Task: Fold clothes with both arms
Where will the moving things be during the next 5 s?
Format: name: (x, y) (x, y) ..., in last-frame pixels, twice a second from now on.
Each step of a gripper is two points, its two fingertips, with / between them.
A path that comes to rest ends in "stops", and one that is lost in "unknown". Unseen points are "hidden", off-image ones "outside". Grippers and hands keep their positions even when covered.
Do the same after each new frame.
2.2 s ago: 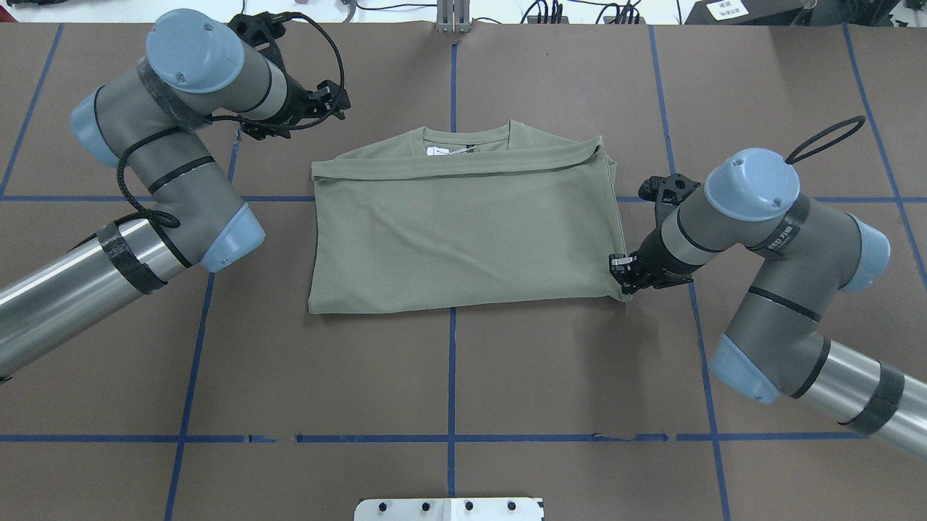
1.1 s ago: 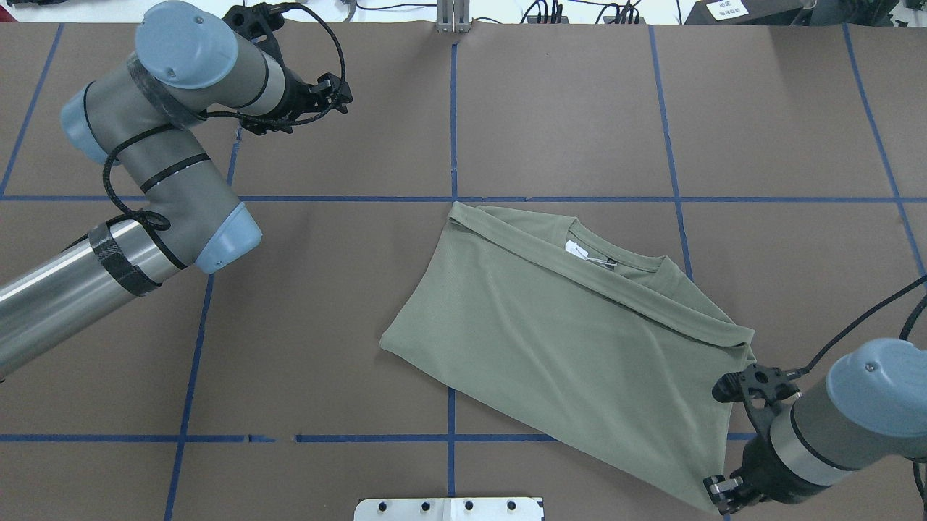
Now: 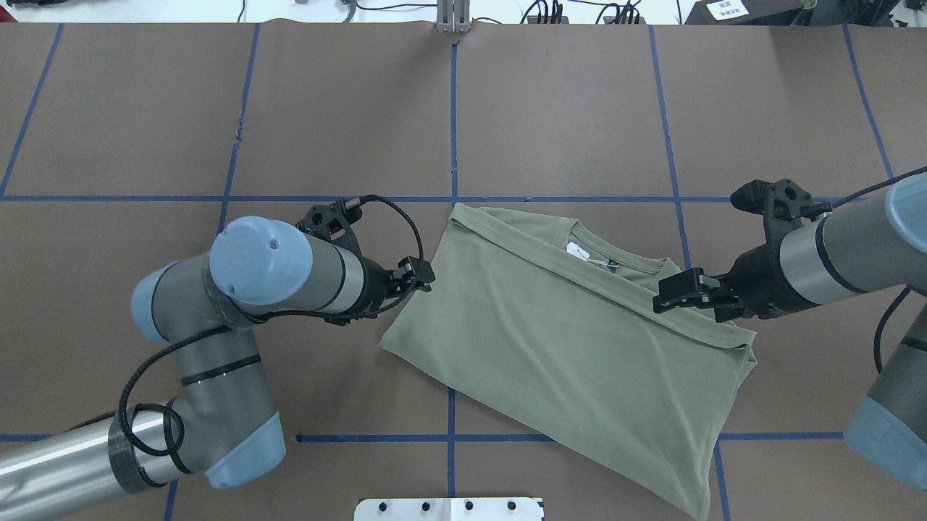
olive green t-shirt: (582, 344) (582, 344) (582, 344) (582, 344) (554, 333) (516, 317) (491, 290) (479, 262) (477, 247) stops
robot's left gripper: (378, 313)/(427, 289) (397, 375)/(444, 350) (384, 356)/(428, 331) (393, 350)/(423, 333) (401, 323)/(402, 322) (356, 248)/(358, 248) (358, 177)/(360, 177) (385, 126)/(387, 126) (403, 106)/(406, 105) (377, 91)/(415, 84) (347, 111)/(396, 104)
robot's right gripper: (656, 306)/(712, 315) (659, 276)/(715, 287) (658, 275)/(714, 286) (659, 275)/(715, 286) (660, 274)/(716, 285) (660, 274)/(716, 285) (660, 273)/(716, 285) (660, 274)/(716, 285) (657, 272)/(713, 283) (648, 263)/(703, 274) (621, 255)/(676, 265)

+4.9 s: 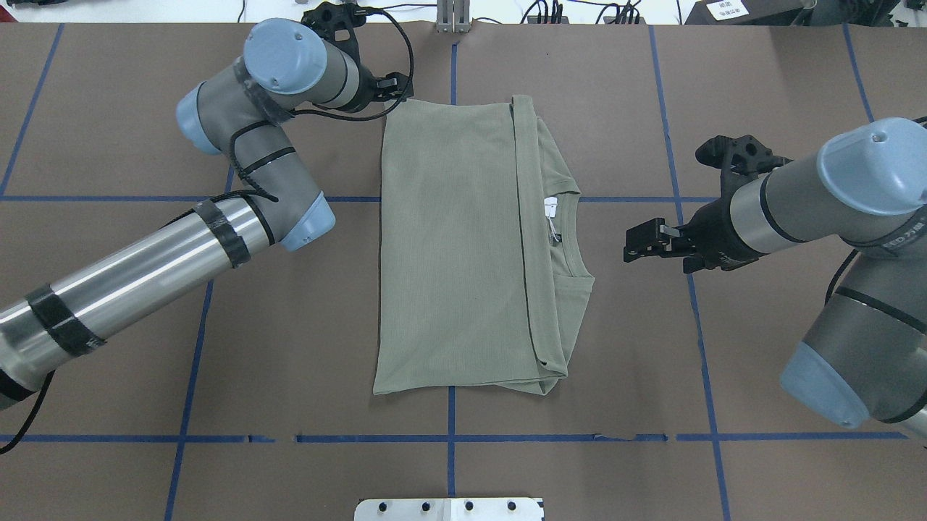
robot's left gripper: (353, 104)/(401, 98) (314, 139)/(365, 134) (292, 156)/(345, 151) (287, 160)/(340, 156) stops
robot's right gripper: (626, 256)/(680, 266) (576, 260)/(633, 264) (532, 295)/(588, 291) (523, 345)/(578, 333) (533, 359)/(586, 344) (540, 364)/(593, 348) (557, 359)/(610, 344) (598, 350)/(651, 332) (559, 315)/(613, 297) (532, 304)/(584, 286) (539, 316)/(590, 297)

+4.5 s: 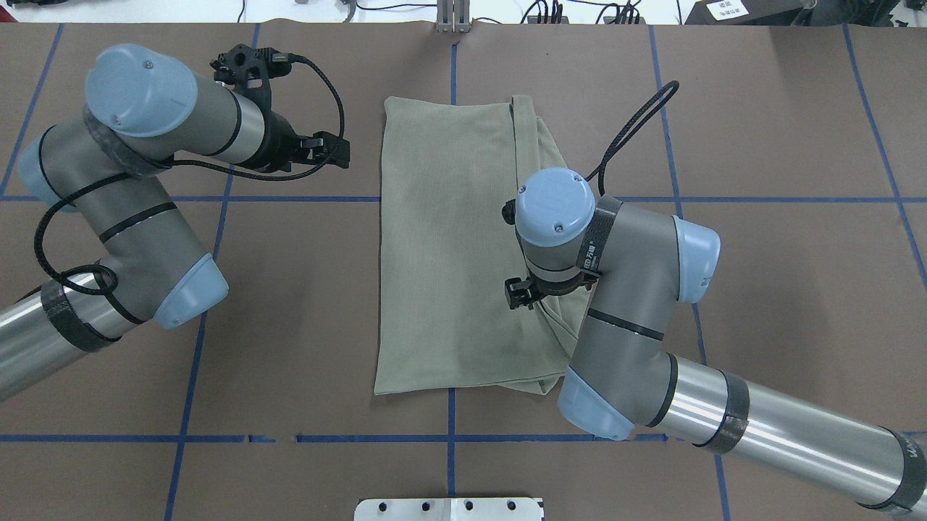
robot's right gripper: (532, 304)/(584, 286) (539, 316)/(590, 298) (542, 321)/(593, 303) (548, 313)/(599, 296) (552, 307)/(603, 291) (558, 307)/(609, 291) (605, 298)/(657, 281) (611, 280)/(665, 264) (558, 224)/(609, 208) (536, 201)/(584, 186) (535, 206)/(581, 192)

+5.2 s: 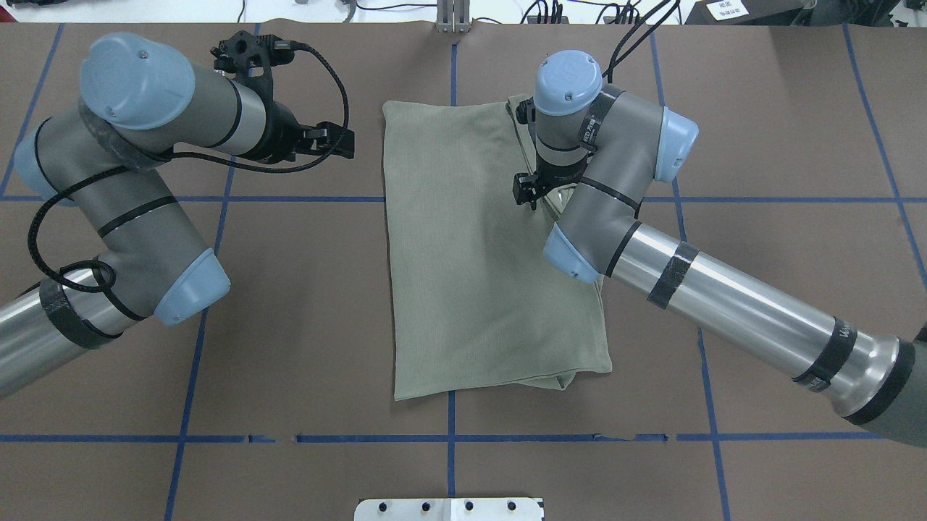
robot's left gripper: (297, 153)/(350, 151) (297, 153)/(350, 151) (300, 153)/(353, 151) (300, 151)/(353, 148) (298, 149)/(352, 147) (298, 149)/(352, 147) (299, 149)/(352, 147) (300, 149)/(353, 146) (301, 150)/(354, 148) (334, 222)/(386, 209) (384, 339)/(434, 316)
robot's right gripper: (536, 206)/(583, 192) (551, 203)/(597, 189) (581, 183)/(628, 169) (580, 163)/(627, 149) (539, 155)/(586, 140) (527, 152)/(572, 137) (532, 145)/(576, 129) (561, 124)/(605, 107) (561, 112)/(606, 95) (573, 142)/(620, 127) (599, 206)/(652, 197)

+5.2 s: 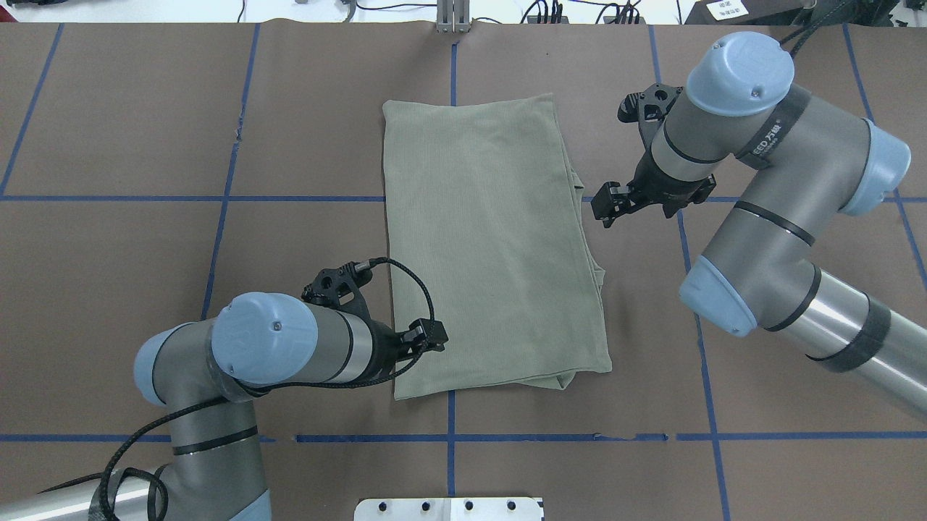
robot's left gripper: (389, 367)/(439, 343) (384, 389)/(435, 365) (384, 389)/(432, 366) (392, 385)/(433, 366) (402, 380)/(438, 363) (415, 374)/(425, 369) (419, 371)/(420, 371) (415, 375)/(416, 374) (418, 376)/(420, 375) stops
robot's right gripper: (606, 223)/(662, 214) (609, 244)/(666, 234) (608, 247)/(665, 236) (608, 247)/(665, 237) (608, 247)/(665, 237) (609, 249)/(665, 238) (593, 262)/(651, 258) (545, 317)/(604, 325) (527, 356)/(583, 375) (535, 360)/(588, 384) (540, 360)/(591, 384)

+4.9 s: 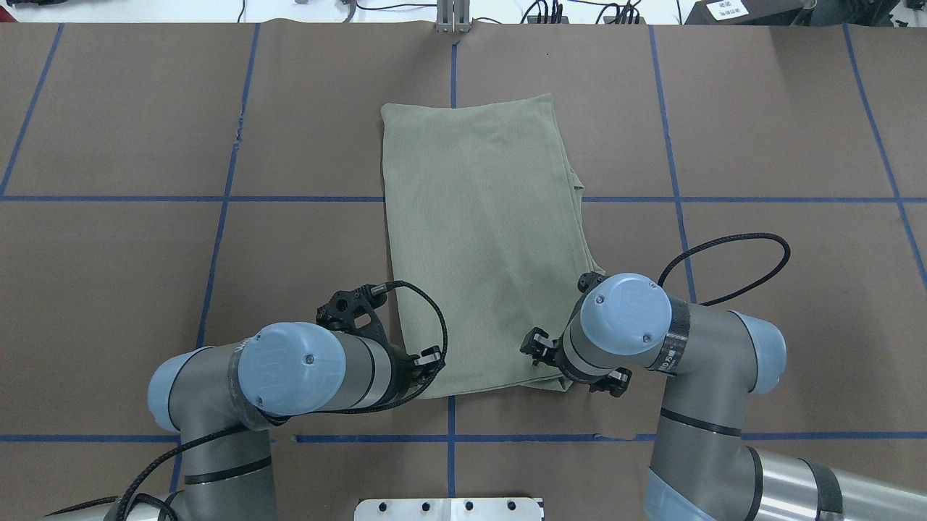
olive green t-shirt: (490, 249) (490, 249) (490, 249) (490, 250) (489, 253) (488, 254) (482, 269) (473, 312) (472, 297) (475, 263) (475, 255)
robot's left gripper: (423, 376)/(424, 375) (424, 377)/(425, 376) (423, 377)/(424, 377) (422, 377)/(423, 377) (422, 377)/(423, 377) (421, 378)/(422, 377) (410, 398)/(412, 398) (399, 444)/(401, 443) (394, 395)/(395, 394) (397, 272)/(398, 272) (390, 217)/(391, 216)
robot's right gripper: (539, 360)/(590, 384) (541, 362)/(592, 387) (541, 366)/(592, 391) (548, 372)/(582, 389) (551, 379)/(564, 386) (546, 376)/(548, 378) (537, 383)/(540, 384) (527, 428)/(530, 429) (533, 376)/(536, 377) (522, 279)/(525, 281) (515, 210)/(518, 211)

